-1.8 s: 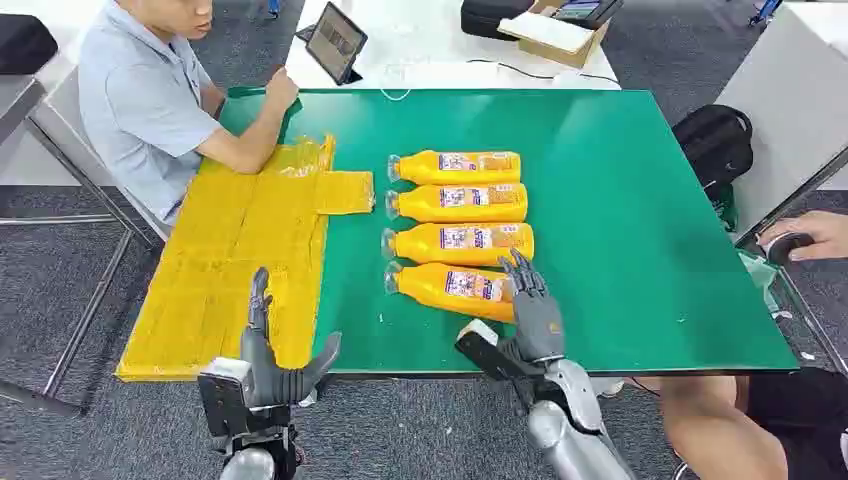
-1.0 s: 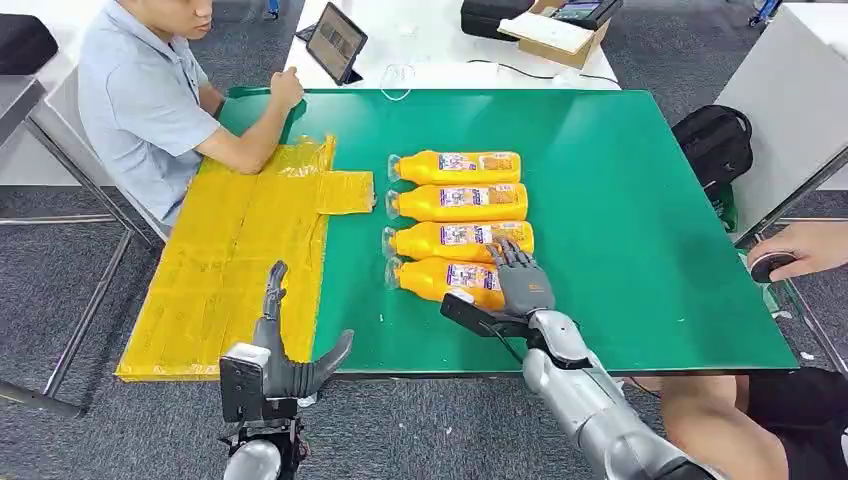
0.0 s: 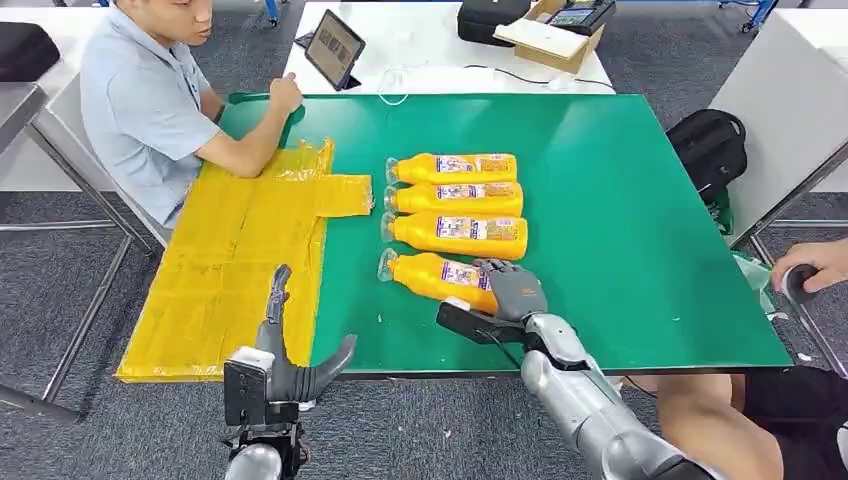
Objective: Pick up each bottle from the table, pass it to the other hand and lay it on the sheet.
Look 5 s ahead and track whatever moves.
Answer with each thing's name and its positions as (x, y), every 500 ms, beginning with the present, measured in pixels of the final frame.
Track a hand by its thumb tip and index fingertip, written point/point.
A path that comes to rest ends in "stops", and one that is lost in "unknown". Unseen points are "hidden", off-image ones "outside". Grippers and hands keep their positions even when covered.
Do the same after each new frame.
orange detergent bottle: (453, 281) (412, 285) (435, 241) (369, 280) (303, 319) (279, 330) (284, 321) (271, 294) (246, 256) (271, 233) (286, 251)
white handheld controller: hidden hidden hidden hidden hidden hidden hidden hidden (784, 398) (723, 380) (701, 384)
left robot hand: (352, 337)/(285, 266) (338, 334)/(269, 272) (354, 361)/(309, 284) (347, 357)/(309, 281) (340, 354)/(310, 278) (336, 349)/(316, 280) (336, 342)/(324, 282) (319, 313)/(290, 269) (289, 270)/(228, 248) (294, 253)/(264, 209) (305, 270)/(286, 225)
right robot hand: (474, 310)/(478, 261) (447, 322)/(445, 276) (432, 293)/(470, 243) (395, 326)/(409, 269) (358, 358)/(347, 295) (344, 378)/(322, 300) (332, 388)/(328, 291) (357, 378)/(369, 270) (413, 356)/(433, 242) (423, 349)/(439, 230) (422, 349)/(433, 231)
human hand (holding black controller) on the right: (807, 288)/(774, 278) (824, 259)/(808, 252) (841, 342)/(832, 322) (843, 365)/(834, 344) (845, 388)/(837, 366) outside outside outside outside outside outside
human hand (with red bracelet) on the right: outside outside outside outside outside outside outside outside (792, 379)/(751, 389) (739, 377)/(696, 379) (719, 377)/(675, 384)

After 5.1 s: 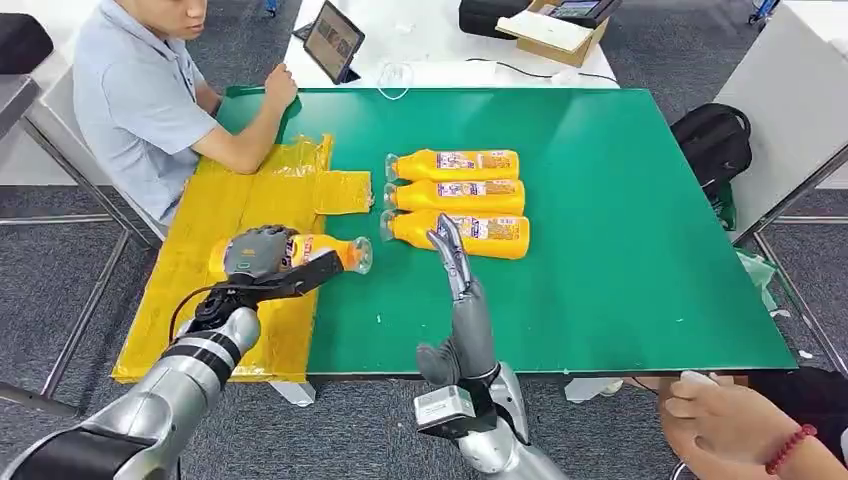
orange detergent bottle: (288, 256) (295, 273) (298, 275) (299, 276) (299, 276) (275, 237) (264, 166) (265, 151) stops
orange detergent bottle: (457, 233) (457, 233) (457, 233) (465, 251) (486, 294) (486, 293) (486, 293) (484, 292) (470, 276) (433, 265) (405, 255)
black handheld controller: hidden hidden hidden hidden (807, 235) (810, 219) (780, 230) (757, 251) (755, 270) (801, 259) (839, 286)
white handheld controller: (700, 386) (737, 382) hidden hidden hidden hidden hidden hidden hidden hidden hidden
left robot hand: (307, 274)/(289, 231) (318, 304)/(310, 243) (312, 261)/(274, 203) (283, 246)/(209, 195) (217, 273)/(101, 233) (243, 279)/(139, 231) (254, 283)/(156, 233) (266, 283)/(177, 228) (283, 271)/(200, 214) (277, 272)/(199, 227) (295, 303)/(228, 246)
right robot hand: (421, 349)/(432, 232) (427, 343)/(437, 227) (422, 344)/(448, 228) (435, 342)/(463, 236) (472, 334)/(485, 252) (479, 335)/(501, 260) (489, 334)/(514, 264) (506, 327)/(526, 257) (503, 304)/(514, 253) (469, 304)/(480, 254) (439, 307)/(456, 252)
human hand (man in light blue shirt) on the left: (274, 72)/(285, 66) (274, 72)/(285, 66) (356, 156)/(359, 172) (411, 225)/(411, 253) (425, 272)/(428, 298) (356, 228)/(361, 251) (321, 154)/(335, 164) (333, 168)/(344, 179) (339, 178)/(348, 188) stops
human hand (holding black controller) on the right: outside outside outside outside (808, 243)/(782, 224) (806, 227)/(784, 209) (776, 237)/(756, 222) (754, 261)/(735, 243) (756, 281)/(733, 264) (791, 274)/(774, 259) (820, 300)/(806, 282)
human hand (with red bracelet) on the right: (717, 377)/(673, 386) (759, 370)/(706, 379) outside outside outside outside outside outside outside outside outside

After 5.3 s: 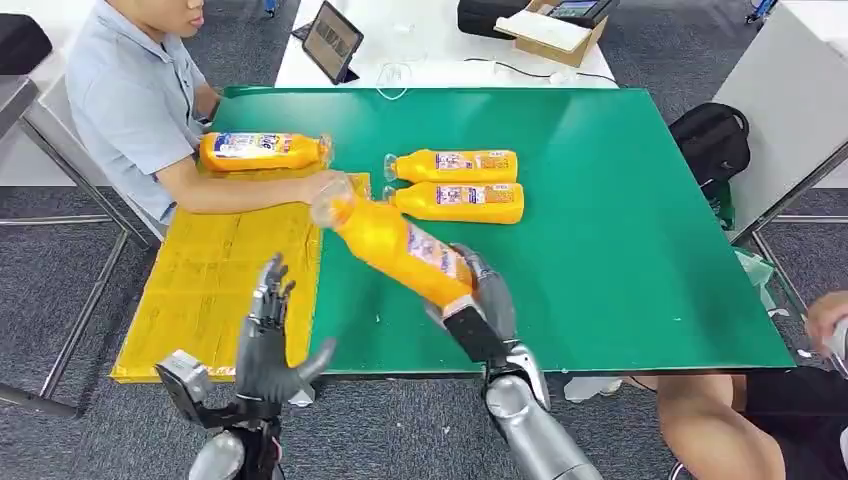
orange detergent bottle: (400, 247) (345, 280) (291, 313) (276, 310) (275, 290) (287, 242) (285, 230) (285, 277) (301, 284) (300, 284) (296, 278)
orange detergent bottle: (456, 203) (456, 203) (456, 203) (456, 203) (456, 203) (456, 203) (456, 203) (456, 203) (460, 206) (471, 263) (476, 297)
black handheld controller: (843, 342) hidden hidden hidden hidden hidden hidden hidden hidden hidden (832, 242)
white handheld controller: hidden hidden hidden hidden hidden (797, 423) (736, 409) (745, 410) (822, 383) hidden hidden
left robot hand: (331, 343)/(278, 257) (337, 343)/(292, 255) (343, 343)/(306, 254) (341, 333)/(308, 261) (334, 314)/(298, 265) (319, 274)/(260, 240) (298, 259)/(266, 209) (303, 294)/(286, 248) (325, 306)/(315, 239) (286, 267)/(237, 210) (248, 250)/(161, 204)
right robot hand: (429, 306)/(453, 247) (387, 329)/(395, 264) (344, 352)/(338, 280) (324, 366)/(329, 280) (326, 376)/(351, 273) (399, 375)/(447, 250) (477, 351)/(532, 232) (472, 345)/(509, 240) (468, 338)/(501, 243) (434, 344)/(476, 252) (432, 344)/(471, 259)
human hand (man in light blue shirt) on the left: (342, 175)/(351, 184) (342, 175)/(351, 184) (342, 175)/(351, 184) (342, 175)/(351, 184) (342, 175)/(351, 184) (342, 175)/(351, 184) (343, 175)/(353, 184) (344, 175)/(354, 184) (350, 159)/(364, 167) (386, 232)/(398, 249) (387, 269)/(398, 291)
human hand (holding black controller) on the right: (823, 351)/(808, 326) (830, 386)/(815, 358) (837, 420)/(823, 389) outside outside outside outside outside outside outside (832, 253)/(813, 231)
human hand (with red bracelet) on the right: outside outside outside outside outside (810, 401)/(763, 415) (748, 397)/(707, 414) (767, 400)/(713, 410) (808, 365)/(784, 379) outside outside

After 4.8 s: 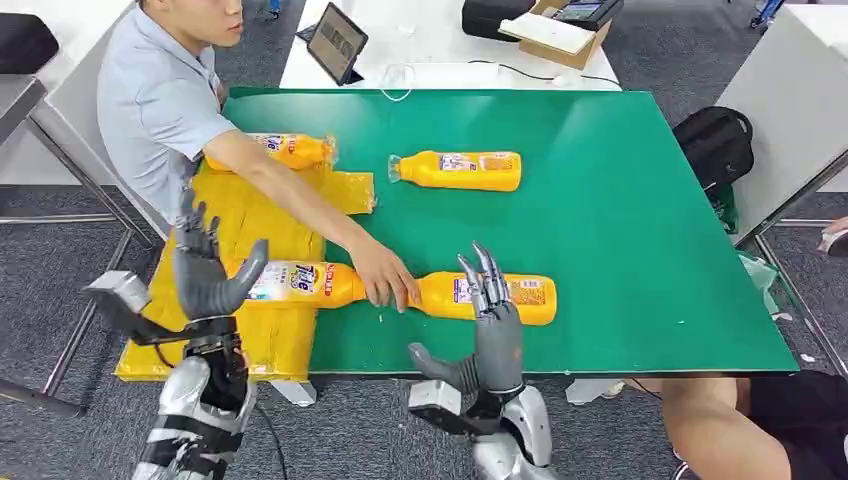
orange detergent bottle: (299, 284) (290, 270) (257, 176) stops
orange detergent bottle: (477, 297) (474, 297) (474, 298) (473, 288) (449, 288) (427, 290) (423, 278) (408, 261) (325, 298) (295, 309) (300, 303)
black handheld controller: (839, 243) (822, 240) (802, 224) (759, 251) (772, 272) (803, 260) (837, 263) (840, 276) hidden hidden hidden
left robot hand: (262, 244)/(189, 192) (225, 260)/(118, 223) (246, 268)/(150, 223) (274, 281)/(204, 232) (289, 273)/(225, 223) (301, 266)/(241, 217) (284, 286)/(216, 236) (263, 304)/(189, 257) (328, 336)/(278, 257) (352, 345)/(314, 261) (350, 340)/(315, 266)
right robot hand: (413, 347)/(461, 257) (460, 338)/(485, 263) (482, 331)/(502, 261) (497, 314)/(519, 247) (484, 311)/(495, 256) (470, 310)/(469, 264) (459, 313)/(473, 262) (438, 311)/(466, 253) (385, 348)/(387, 276) (364, 364)/(357, 280) (363, 368)/(360, 273)
human hand (man in light blue shirt) on the left: (408, 276)/(419, 298) (355, 259)/(367, 281) (318, 164)/(330, 183) (309, 214)/(319, 220) (309, 214)/(319, 221) (309, 215)/(319, 221) (314, 212)/(318, 223) (313, 215)/(323, 223) (312, 215)/(321, 223) (284, 215)/(292, 224) (237, 216)/(246, 226)
human hand (holding black controller) on the right: (841, 253)/(824, 232) (818, 252)/(796, 229) (795, 236)/(776, 215) (757, 261)/(737, 243) (776, 282)/(750, 265) (816, 266)/(778, 268) (834, 263)/(820, 254) (838, 304)/(826, 288) (836, 377)/(820, 349) (835, 383)/(818, 356) (835, 345)/(818, 325)

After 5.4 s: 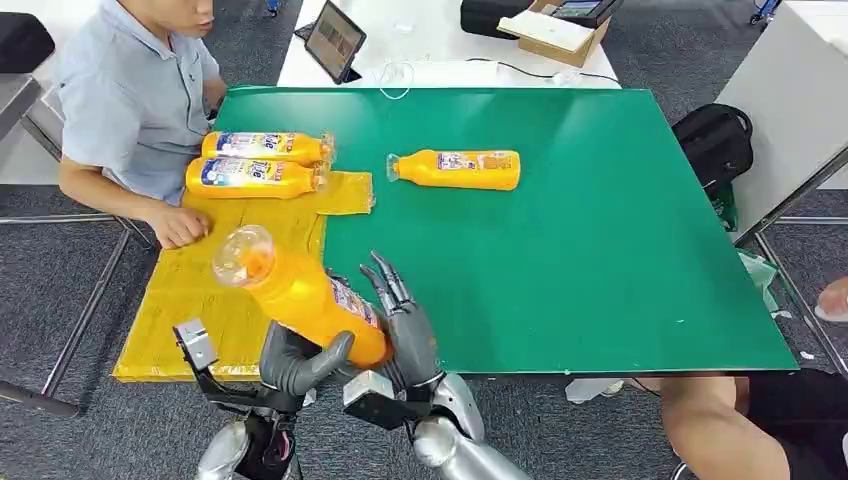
orange detergent bottle: (305, 298) (286, 274) (272, 257) (272, 267) (272, 273) (272, 272) (270, 273) (268, 273) (263, 271) (256, 260) (256, 241)
orange detergent bottle: (457, 170) (457, 170) (457, 170) (457, 170) (457, 170) (459, 169) (464, 210) (466, 280) (462, 286) (462, 281) (461, 276)
black handheld controller: (835, 309) (839, 308) (842, 308) (838, 308) (836, 309) (838, 285) (834, 245) (804, 252) (773, 270) (773, 269) (786, 267)
white handheld controller: hidden hidden (777, 428) (785, 408) (790, 395) hidden hidden hidden hidden hidden hidden
left robot hand: (348, 335)/(315, 270) (319, 307)/(273, 256) (293, 286)/(243, 245) (278, 295)/(263, 244) (276, 295)/(282, 231) (290, 272)/(281, 195) (272, 267)/(210, 195) (241, 292)/(126, 233) (251, 293)/(134, 233) (267, 291)/(161, 227) (274, 294)/(176, 230)
right robot hand: (363, 371)/(363, 266) (415, 348)/(440, 246) (454, 329)/(497, 231) (446, 332)/(479, 239) (437, 334)/(462, 246) (429, 339)/(451, 250) (431, 342)/(461, 257) (450, 332)/(486, 256) (467, 317)/(489, 246) (468, 312)/(482, 247) (472, 304)/(482, 249)
human hand (man in light blue shirt) on the left: (200, 216)/(208, 228) (218, 127)/(229, 136) (227, 71)/(240, 79) (204, 150)/(212, 160) (211, 160)/(218, 175) (310, 126)/(314, 146) (405, 202)/(406, 222) (389, 247)/(398, 273) (342, 231)/(350, 256) (274, 247)/(276, 273) (238, 259)/(239, 282)
human hand (holding black controller) on the right: (835, 314)/(819, 301) (840, 311)/(828, 299) (843, 309)/(834, 298) (836, 312)/(825, 301) (832, 313)/(819, 304) (834, 291)/(821, 283) (831, 257)/(814, 244) (803, 266)/(778, 242) (773, 285)/(748, 261) (774, 284)/(750, 264) (792, 277)/(763, 265)
human hand (with red bracelet) on the right: outside outside (801, 429)/(743, 430) (810, 404)/(746, 407) (828, 387)/(777, 394) (845, 385)/(820, 395) outside outside outside outside outside

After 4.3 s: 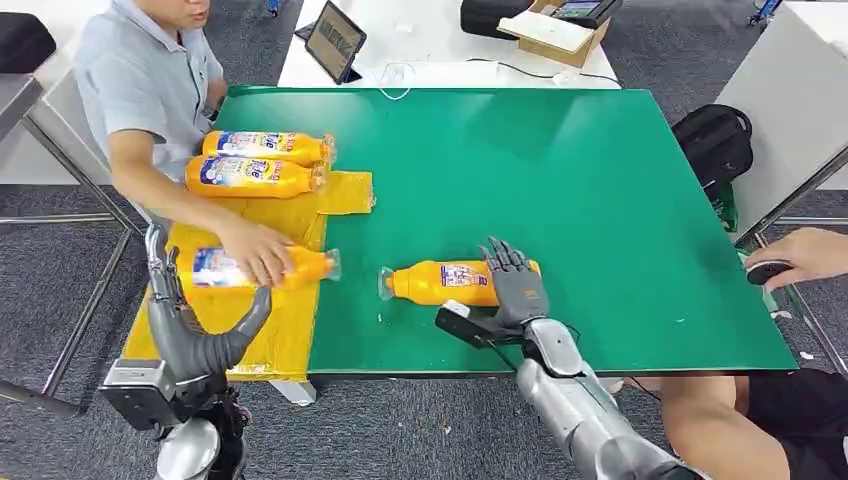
orange detergent bottle: (256, 268) (256, 248) (257, 229) (257, 213) stops
orange detergent bottle: (462, 282) (461, 278) (461, 274) (455, 267) (434, 250) (387, 248) (323, 287) (290, 314) (260, 335) (254, 330) (267, 303)
black handheld controller: (768, 270) (781, 268) (793, 265) (803, 263) hidden hidden hidden hidden hidden hidden hidden
left robot hand: (265, 289)/(155, 225) (271, 293)/(170, 229) (277, 297)/(185, 232) (290, 307)/(209, 238) (331, 344)/(267, 257) (370, 377)/(321, 276) (367, 373)/(311, 284) (356, 359)/(299, 266) (346, 346)/(295, 253) (337, 347)/(310, 277) (339, 326)/(311, 263)
right robot hand: (466, 316)/(482, 247) (470, 308)/(482, 249) (474, 299)/(482, 250) (470, 292)/(479, 250) (438, 288)/(464, 237) (391, 295)/(423, 233) (343, 329)/(351, 251) (327, 353)/(323, 269) (316, 375)/(305, 285) (317, 385)/(321, 282) (309, 385)/(330, 276)
human hand (man in light blue shirt) on the left: (289, 243)/(292, 269) (252, 254)/(254, 278) (216, 265)/(216, 287) (188, 274)/(187, 294) (197, 274)/(197, 293) (204, 274)/(206, 292) (203, 272)/(205, 291) (203, 272)/(204, 290) (196, 272)/(196, 290) (162, 278)/(160, 296) (162, 289)/(155, 308)
human hand (holding black controller) on the right: (767, 286)/(745, 264) (785, 280)/(757, 264) (803, 273)/(770, 265) (820, 280)/(785, 275) (831, 341)/(809, 321) (842, 403)/(833, 373) outside outside outside outside outside

